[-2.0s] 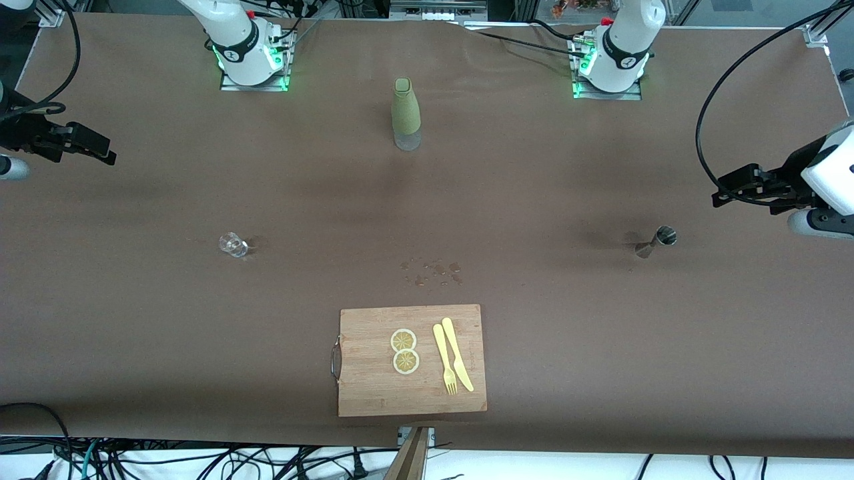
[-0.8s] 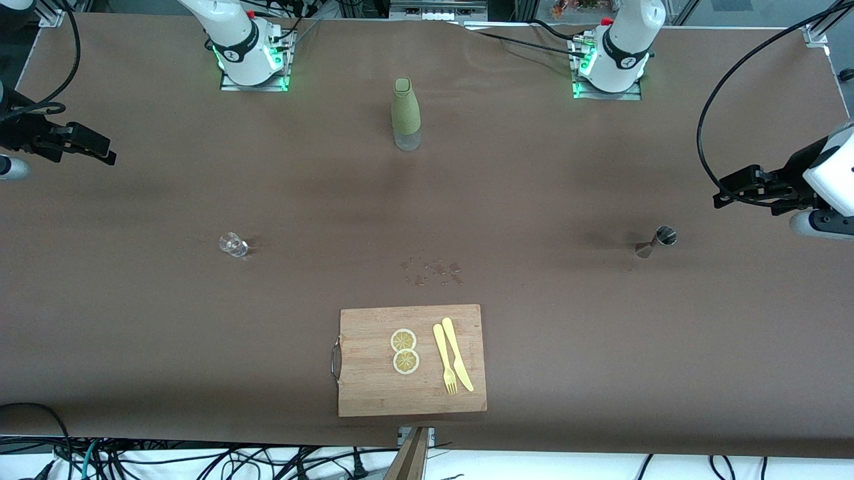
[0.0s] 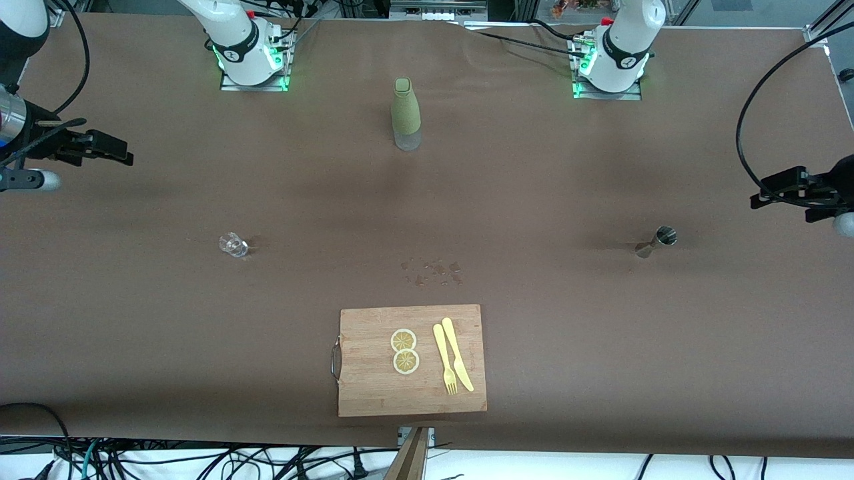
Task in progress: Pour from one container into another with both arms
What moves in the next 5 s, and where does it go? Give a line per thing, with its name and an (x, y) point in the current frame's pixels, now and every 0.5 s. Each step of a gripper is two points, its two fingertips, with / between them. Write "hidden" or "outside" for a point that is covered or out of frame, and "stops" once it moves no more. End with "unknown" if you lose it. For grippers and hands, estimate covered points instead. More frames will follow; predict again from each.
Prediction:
small clear glass: (233, 245) (233, 245) (233, 245) (233, 245) (233, 245) (233, 245) (233, 245) (234, 245) (236, 244) (245, 249) (279, 264)
robot's left gripper: (754, 203)/(804, 215) (775, 202)/(812, 226) (785, 193)/(809, 223) (750, 186)/(758, 223) (718, 191)/(720, 228) (694, 201)/(698, 237) (686, 215)/(694, 249) (665, 221)/(670, 255) (655, 223)/(659, 257) (650, 223)/(653, 257) (646, 233)/(647, 247)
robot's right gripper: (82, 162)/(129, 161) (86, 176)/(121, 157) (108, 202)/(122, 167) (146, 243)/(152, 205) (194, 263)/(201, 228) (225, 264)/(230, 230) (243, 263)/(245, 230) (250, 260)/(252, 231) (259, 246)/(260, 241) (264, 253)/(264, 248) (307, 262)/(307, 257)

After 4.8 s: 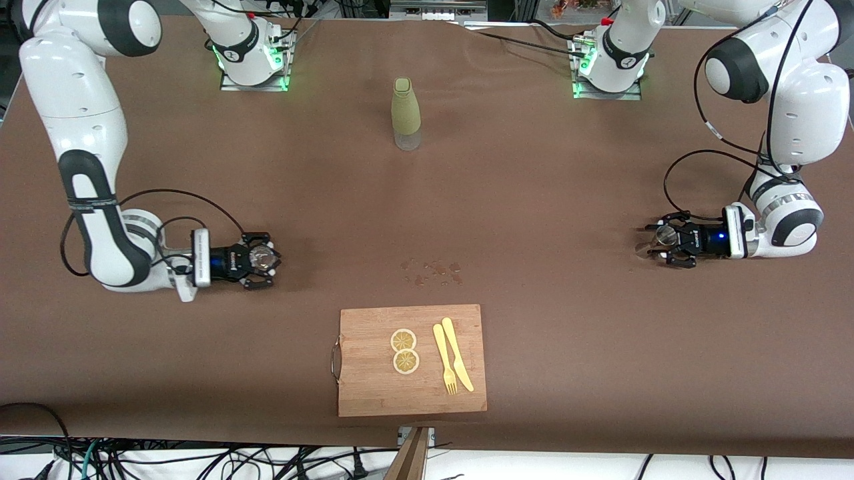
small clear glass: (263, 259) (304, 271) (334, 274) (370, 266) (412, 250) (438, 240) (448, 236) (449, 236) (446, 243) stops
metal jigger: (657, 241) (655, 240) (646, 243) (609, 252) (555, 266) (512, 276) (485, 276) (468, 269) (462, 264) (459, 259) (458, 257)
robot's left gripper: (647, 228)/(649, 252) (645, 236)/(646, 244) (642, 240)/(642, 248) (603, 245)/(602, 253) (543, 261)/(542, 270) (502, 272)/(502, 281) (473, 272)/(473, 281) (458, 264)/(458, 273) (453, 259)/(453, 268) (451, 254)/(451, 263) (448, 251)/(448, 259)
robot's right gripper: (287, 260)/(286, 255) (329, 273)/(329, 268) (353, 277)/(353, 272) (395, 272)/(394, 266) (434, 255)/(433, 250) (455, 243)/(455, 238) (460, 241)/(460, 236) (461, 241)/(461, 235) (456, 250)/(456, 245) (457, 253)/(458, 248) (450, 256)/(451, 251)

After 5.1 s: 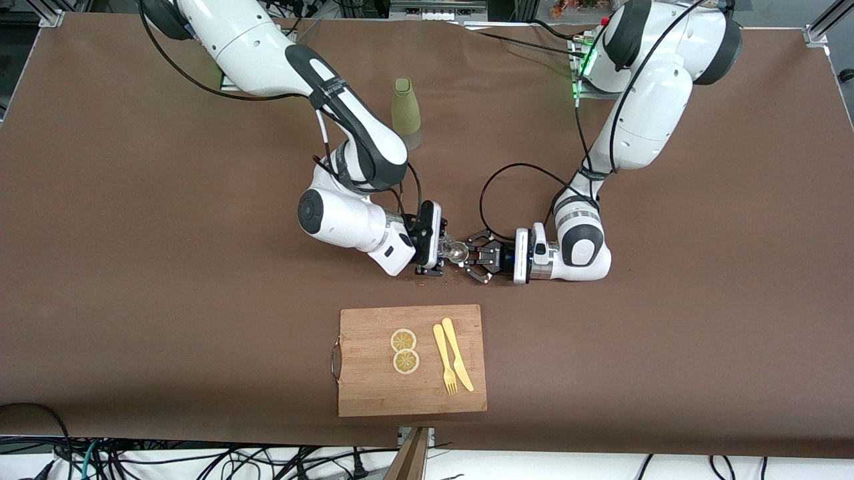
small clear glass: (443, 248) (442, 248) (442, 248) (445, 247) (447, 247) (447, 247) (452, 247) (448, 247) (399, 248) (348, 250) (297, 252)
metal jigger: (458, 256) (458, 256) (458, 256) (458, 256) (458, 256) (458, 256) (458, 256) (461, 257) (493, 267) (533, 267) (582, 255)
robot's left gripper: (448, 250)/(448, 259) (448, 251)/(448, 259) (449, 251)/(448, 260) (449, 251)/(448, 260) (449, 251)/(448, 260) (449, 251)/(448, 260) (449, 251)/(448, 260) (449, 251)/(448, 260) (465, 257)/(465, 265) (536, 269)/(536, 278) (604, 254)/(605, 262)
robot's right gripper: (450, 256)/(450, 251) (448, 255)/(449, 251) (444, 257)/(444, 252) (447, 254)/(447, 249) (448, 253)/(448, 248) (448, 253)/(448, 248) (458, 247)/(459, 242) (457, 251)/(458, 245) (430, 252)/(430, 246) (362, 253)/(361, 247) (293, 263)/(293, 257)

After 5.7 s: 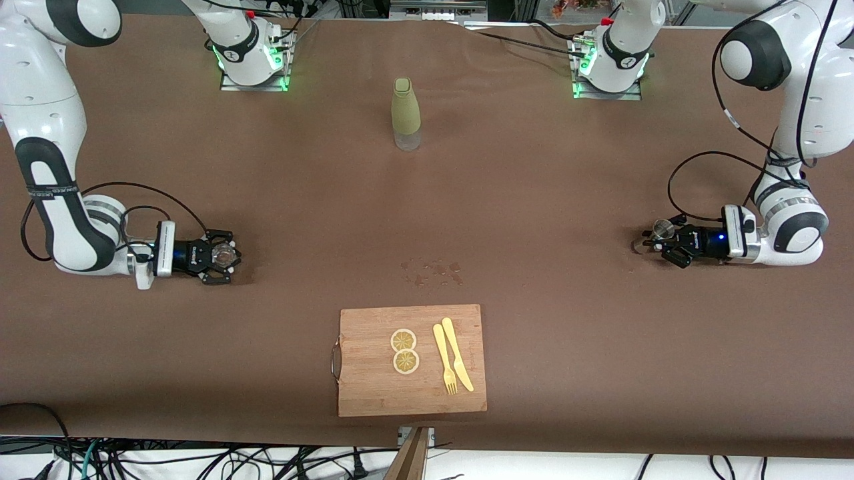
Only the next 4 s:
robot's left gripper: (643, 235)/(644, 243) (640, 232)/(640, 240) (644, 230)/(645, 240) (671, 221)/(672, 253) (730, 209)/(729, 243) (789, 193)/(804, 217) (803, 196)/(850, 215) (791, 205)/(847, 213) (753, 199)/(807, 197)
robot's right gripper: (247, 260)/(247, 255) (236, 260)/(237, 252) (221, 268)/(225, 236) (179, 261)/(183, 226) (123, 246)/(131, 209) (92, 211)/(109, 177) (71, 179)/(111, 157) (78, 167)/(128, 160) (73, 150)/(123, 155)

